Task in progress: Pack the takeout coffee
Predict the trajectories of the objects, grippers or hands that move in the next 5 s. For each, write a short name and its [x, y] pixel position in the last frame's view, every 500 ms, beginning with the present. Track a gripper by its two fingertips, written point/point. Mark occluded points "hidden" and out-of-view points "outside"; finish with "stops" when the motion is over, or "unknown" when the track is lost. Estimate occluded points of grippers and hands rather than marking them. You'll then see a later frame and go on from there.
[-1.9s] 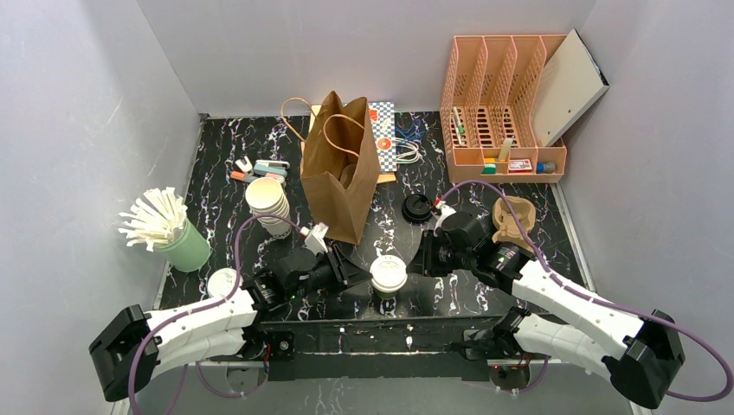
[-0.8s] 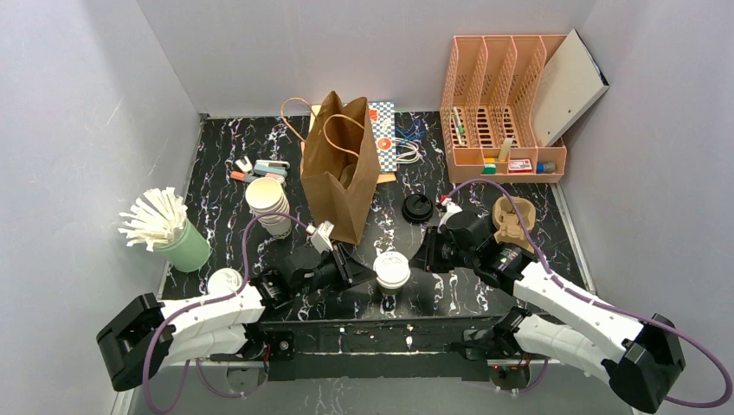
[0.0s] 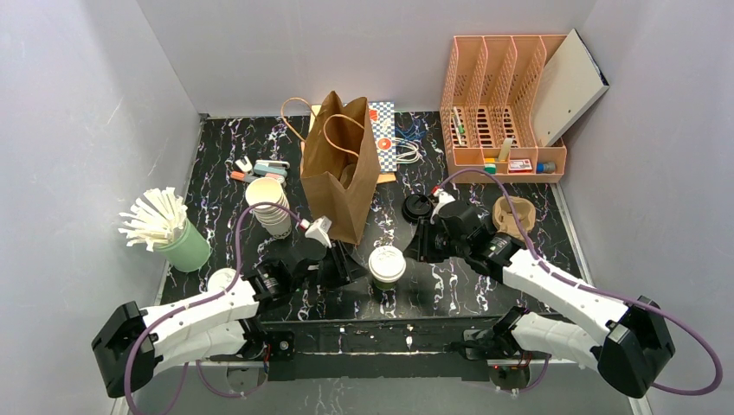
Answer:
robot's left gripper: [360, 274]/[368, 271] [355, 267]/[363, 265] [361, 256]/[369, 255] [360, 254]/[371, 254] [359, 256]/[370, 256] [357, 253]/[373, 255] [358, 246]/[375, 250] [360, 242]/[369, 244] [359, 257]/[364, 258] stops
robot's right gripper: [404, 252]/[410, 252] [402, 246]/[418, 244] [399, 285]/[417, 287] [396, 280]/[408, 286] [392, 278]/[403, 284] [395, 274]/[405, 280] [394, 271]/[406, 278] [399, 252]/[411, 253] [403, 259]/[407, 259] stops

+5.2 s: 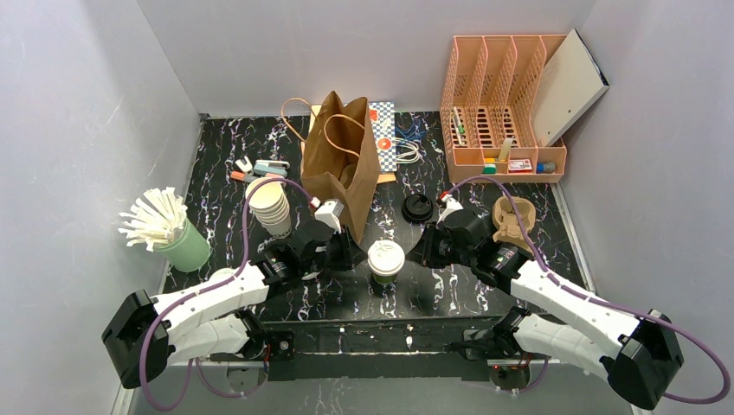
green coffee cup with white lid: [385, 263] [385, 263] [385, 263] [383, 262] [382, 261] [382, 261] [382, 261] [382, 261] [383, 250] [396, 221] [398, 219]
robot's left gripper: [363, 254]/[367, 254] [365, 254]/[366, 254] [365, 254]/[367, 254] [362, 259]/[365, 259] [341, 246]/[352, 247] [291, 230]/[324, 228] [268, 245]/[301, 237] [275, 251]/[307, 244] [275, 250]/[307, 244] [277, 248]/[309, 242] [264, 208]/[283, 206]
robot's right gripper: [407, 255]/[409, 255] [407, 253]/[407, 253] [405, 253]/[405, 253] [403, 252]/[403, 252] [386, 238]/[411, 227] [370, 262]/[393, 240] [353, 298]/[379, 274] [384, 288]/[415, 281] [377, 265]/[406, 261] [391, 236]/[421, 237] [398, 232]/[427, 228]

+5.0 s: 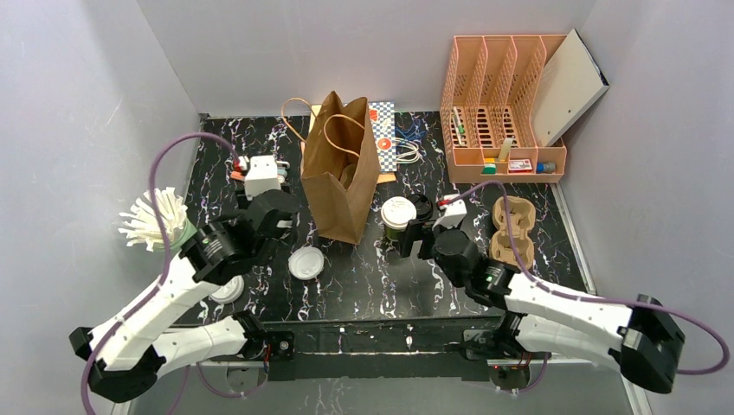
stack of white paper cups: hidden [270, 209] [271, 210] [288, 214] [295, 214] [301, 214] [307, 213] stops
single white paper cup: hidden hidden hidden [283, 206] [286, 206] [295, 204] [304, 204] [306, 204] hidden hidden hidden
robot's left gripper: [264, 207]/[284, 206] [270, 192]/[281, 193] [280, 193]/[283, 193] [278, 183]/[279, 183] [289, 188]/[291, 188] [304, 186]/[305, 186] [306, 153]/[308, 153] [292, 174]/[308, 179] [308, 205]/[322, 220] [315, 206]/[322, 216] [313, 202]/[315, 204]
robot's right gripper: [399, 231]/[428, 227] [400, 237]/[425, 225] [393, 240]/[417, 224] [383, 239]/[406, 221] [381, 243]/[399, 225] [380, 242]/[398, 225] [381, 241]/[400, 223] [382, 240]/[403, 220] stops

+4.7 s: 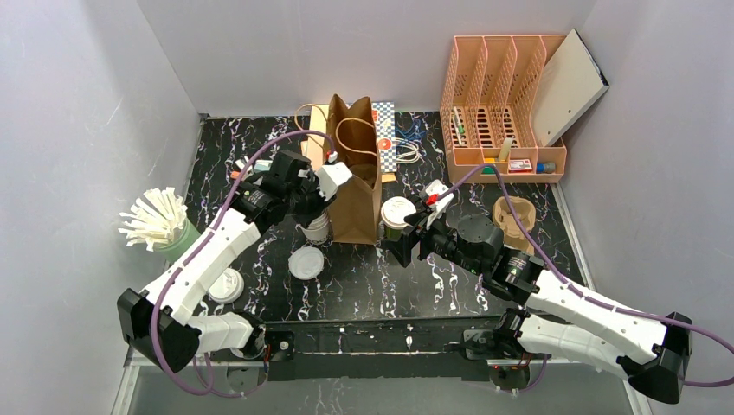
single white paper cup: hidden [304, 174] [295, 169] [316, 214] [361, 258] [381, 281] [376, 270] stops
robot's left gripper: [316, 208]/[320, 214] [310, 190]/[312, 192] [295, 167]/[296, 169] [307, 215]/[308, 216] [346, 242]/[347, 243] [388, 283]/[389, 285] [378, 261]/[394, 284] [325, 248]/[357, 264] [286, 250]/[324, 257] [291, 233]/[326, 235] [294, 227]/[328, 227]
robot's right gripper: [382, 239]/[403, 218] [382, 239]/[404, 218] [382, 238]/[404, 217] [390, 230]/[414, 211] [409, 218]/[438, 207] [409, 217]/[439, 207] [418, 216]/[447, 207] [419, 219]/[448, 211] stops

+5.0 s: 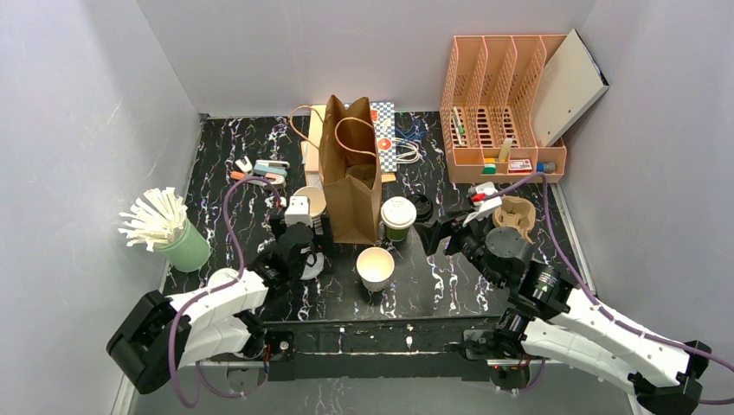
stack of white paper cups: [310, 213] [294, 204] [282, 196] stops
robot's left gripper: [294, 227]/[327, 226] [270, 221]/[304, 216] [258, 226]/[291, 217] [287, 231]/[305, 228] [310, 252]/[320, 252] [315, 258]/[325, 260] [320, 261]/[321, 261] [316, 233]/[328, 235] [316, 255]/[327, 258] [318, 259]/[330, 263] [317, 261]/[324, 262]
robot's right gripper: [416, 222]/[445, 212] [416, 223]/[445, 212] [416, 223]/[445, 213] [416, 224]/[444, 213] [415, 225]/[444, 213] [416, 225]/[445, 213] [416, 224]/[445, 213] [403, 235]/[429, 220] stops

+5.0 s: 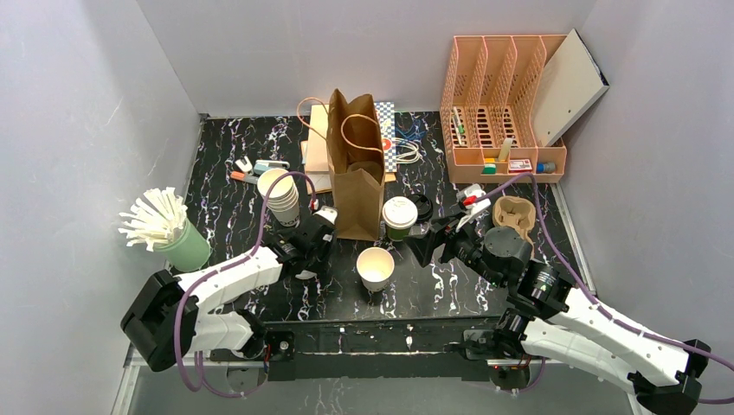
white plastic lid: [304, 263] [304, 263] [314, 259] [326, 239] [355, 230] [369, 227] [371, 224] [373, 223] [375, 233] [375, 249] [375, 265]
robot's left gripper: [317, 261]/[324, 263] [318, 262]/[319, 262] [316, 246]/[318, 247] [321, 232]/[322, 232] [357, 228]/[358, 228] [367, 223]/[367, 223] [368, 222]/[368, 222] [365, 223]/[366, 224] [341, 226]/[352, 226] [339, 245]/[351, 245] [339, 259]/[349, 258]
robot's right gripper: [405, 235]/[431, 220] [406, 234]/[432, 220] [404, 236]/[430, 220] [383, 260]/[401, 238] [364, 264]/[374, 238] [367, 242]/[380, 217] [364, 234]/[378, 214] [366, 230]/[379, 213] [374, 241]/[395, 229] [376, 268]/[400, 255] [369, 274]/[394, 258]

